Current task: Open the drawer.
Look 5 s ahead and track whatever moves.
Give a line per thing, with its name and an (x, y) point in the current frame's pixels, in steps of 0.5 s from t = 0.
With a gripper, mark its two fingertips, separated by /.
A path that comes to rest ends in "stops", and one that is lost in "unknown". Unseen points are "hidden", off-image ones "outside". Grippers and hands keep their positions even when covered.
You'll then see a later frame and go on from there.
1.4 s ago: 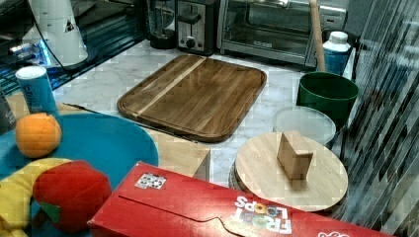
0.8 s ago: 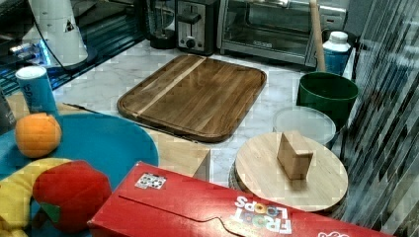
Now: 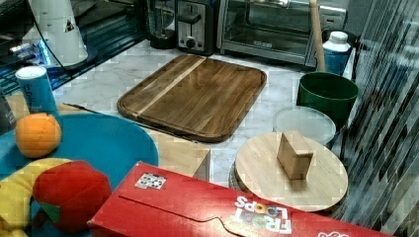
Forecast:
black robot gripper: outside outside (148, 74)/(175, 56) (148, 86)/(174, 67) (149, 106)/(173, 85) (144, 113)/(170, 92) (140, 120)/(167, 99) (136, 126)/(164, 107) (134, 129)/(164, 110) (133, 131)/(165, 113) (131, 133)/(166, 115)

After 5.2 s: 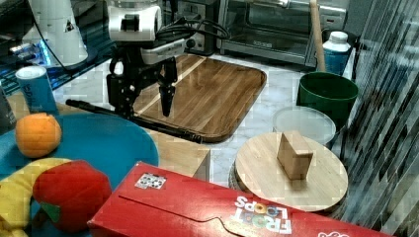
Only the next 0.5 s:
wooden drawer with black handle: (126, 131) (141, 116)
black robot gripper: (131, 134)/(166, 117) (148, 118)/(181, 101)

